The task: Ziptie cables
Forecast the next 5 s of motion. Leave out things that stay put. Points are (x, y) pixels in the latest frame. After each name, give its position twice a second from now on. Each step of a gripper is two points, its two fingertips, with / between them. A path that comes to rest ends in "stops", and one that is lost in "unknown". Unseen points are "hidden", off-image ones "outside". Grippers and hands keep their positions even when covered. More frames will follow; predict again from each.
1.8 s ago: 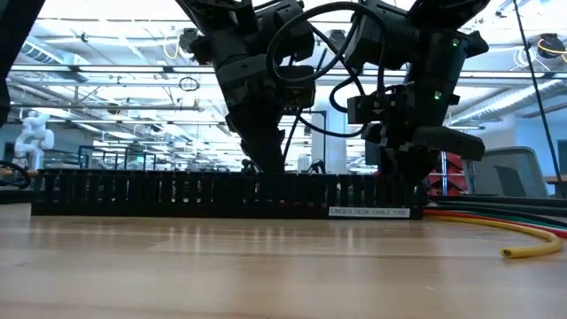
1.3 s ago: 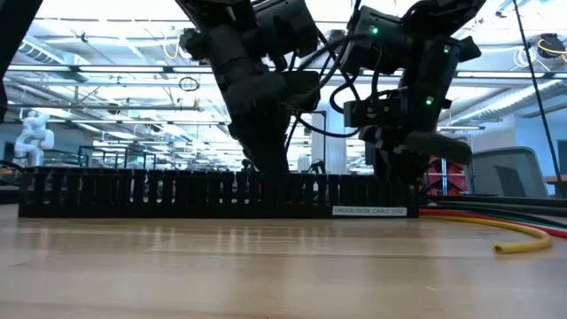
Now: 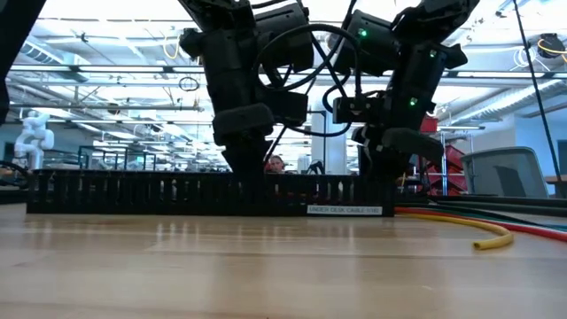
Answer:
black slotted cable raceway: (211, 193) (229, 194) (237, 194) (238, 194) (240, 194) (243, 194) (241, 191) (243, 187) (249, 188) (254, 188) (247, 183)
yellow cable: (399, 215) (383, 213) (344, 210) (297, 206) (283, 206) (287, 206) (288, 203) (290, 200) (291, 201) (290, 200) (288, 195)
red cable: (404, 210) (389, 209) (349, 206) (300, 204) (284, 203) (288, 203) (289, 200) (291, 197) (292, 197) (291, 197) (288, 191)
green cable: (401, 207) (386, 206) (346, 204) (297, 203) (279, 202) (284, 202) (285, 199) (288, 196) (289, 196) (289, 196) (285, 191)
blue cable: (402, 209) (387, 208) (346, 206) (296, 204) (280, 203) (284, 203) (285, 200) (288, 197) (288, 197) (288, 197) (285, 191)
black cable: (401, 205) (384, 203) (342, 202) (293, 201) (277, 200) (281, 200) (282, 198) (284, 194) (285, 194) (284, 194) (281, 189)
robot's left gripper: (252, 208)/(252, 208) (233, 187)/(233, 187) (170, 204)/(170, 204) (139, 198)/(139, 198) (118, 195)/(118, 195) (131, 199)/(124, 200) (127, 192)/(113, 191) (139, 181)/(126, 178) (145, 181)/(130, 178) (157, 184)/(153, 184) (189, 163)/(184, 163)
robot's right gripper: (368, 202)/(368, 202) (381, 208)/(381, 208) (387, 209)/(387, 209) (386, 210)/(386, 210) (388, 210)/(388, 210) (389, 211)/(389, 211) (387, 210)/(387, 210) (390, 212)/(390, 211) (390, 211)/(390, 211) (388, 211)/(388, 211) (376, 208)/(376, 208)

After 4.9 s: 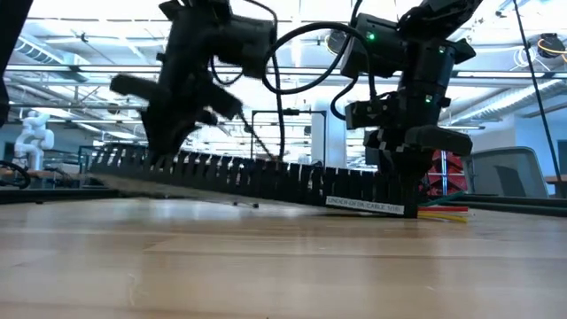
black slotted cable raceway: (252, 180) (223, 194) (237, 195) stops
yellow cable: (290, 192) (280, 205) (291, 206) stops
red cable: (291, 189) (280, 202) (291, 203) stops
green cable: (288, 188) (276, 201) (287, 202) stops
blue cable: (287, 189) (276, 202) (287, 204) stops
black cable: (283, 186) (272, 199) (283, 200) stops
robot's left gripper: (167, 167)/(163, 167) (208, 146)/(201, 145) (248, 66)/(249, 61) (246, 62)/(246, 57) (237, 54)/(238, 50) (262, 80)/(265, 70) (261, 82)/(264, 72) (256, 89)/(262, 79) (255, 90)/(258, 82) stops
robot's right gripper: (387, 210)/(387, 210) (375, 208)/(375, 208) (386, 208)/(384, 207) (401, 188)/(387, 183) (441, 114)/(434, 111) (440, 139)/(465, 134) (443, 166)/(462, 163) (459, 176)/(479, 171) (429, 172)/(457, 173) (439, 172)/(462, 175) (443, 174)/(468, 174)

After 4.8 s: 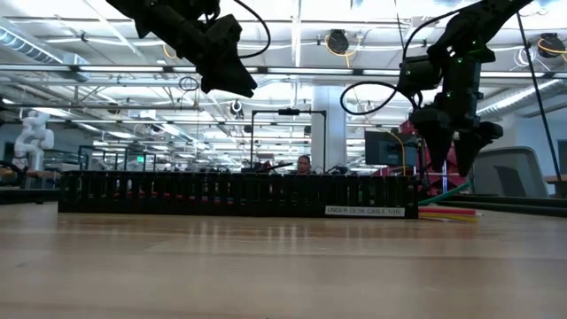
robot's right gripper: (437, 172)/(463, 175) (450, 175)/(479, 173) (456, 192)/(494, 196) (444, 177)/(477, 181) (462, 179)/(501, 176) (471, 204)/(515, 204) (459, 205)/(503, 209) (426, 176)/(464, 182) (438, 197)/(475, 199) (437, 206)/(471, 207) (426, 193)/(457, 193)

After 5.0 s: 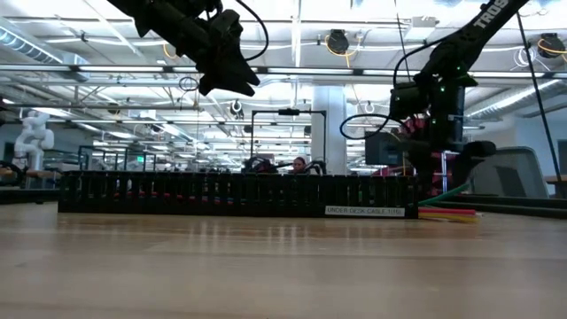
robot's right gripper: (426, 193)/(457, 193) (427, 193)/(458, 191) (440, 202)/(471, 200) (441, 206)/(471, 203) (435, 206)/(464, 205) (446, 216)/(476, 213) (443, 216)/(476, 214) (444, 216)/(477, 213) (444, 216)/(477, 213) (449, 216)/(476, 213) (451, 215)/(473, 213)

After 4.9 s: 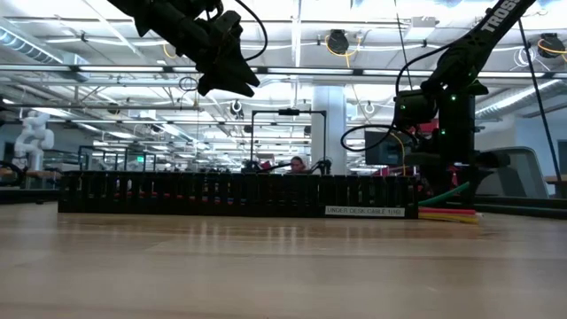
long black raceway cover: (498, 208) (498, 208) (497, 207) (497, 204) (495, 197) (488, 179) (472, 176) (461, 203) (462, 207) stops
robot's left gripper: (253, 92)/(258, 84) (253, 92)/(258, 84) (253, 92)/(258, 84) (253, 93)/(258, 84) (253, 93)/(258, 84) (252, 94)/(257, 85) (251, 95)/(256, 86) (234, 111)/(238, 104) stops
robot's right gripper: (451, 215)/(474, 213) (450, 214)/(472, 212) (439, 205)/(460, 205) (439, 204)/(459, 204) (436, 190)/(456, 192) (400, 165)/(419, 175) (378, 141)/(388, 154) (365, 107)/(368, 120) (386, 134)/(392, 139) (375, 179)/(389, 183) (374, 197)/(387, 197)

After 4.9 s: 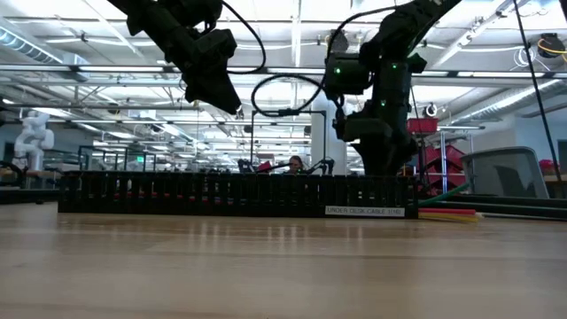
long black raceway cover: (462, 207) (462, 207) (462, 207) (462, 207) (462, 207) (462, 202) (461, 187) (454, 165) (451, 159) (447, 159) (448, 174)
robot's right gripper: (371, 192)/(385, 194) (373, 199)/(386, 198) (373, 198)/(387, 199) (377, 207)/(390, 208) (380, 207)/(389, 208) (379, 201)/(388, 202) (379, 178)/(387, 181) (376, 150)/(383, 160) (382, 138)/(381, 153) (384, 144)/(378, 157) (391, 165)/(381, 174)

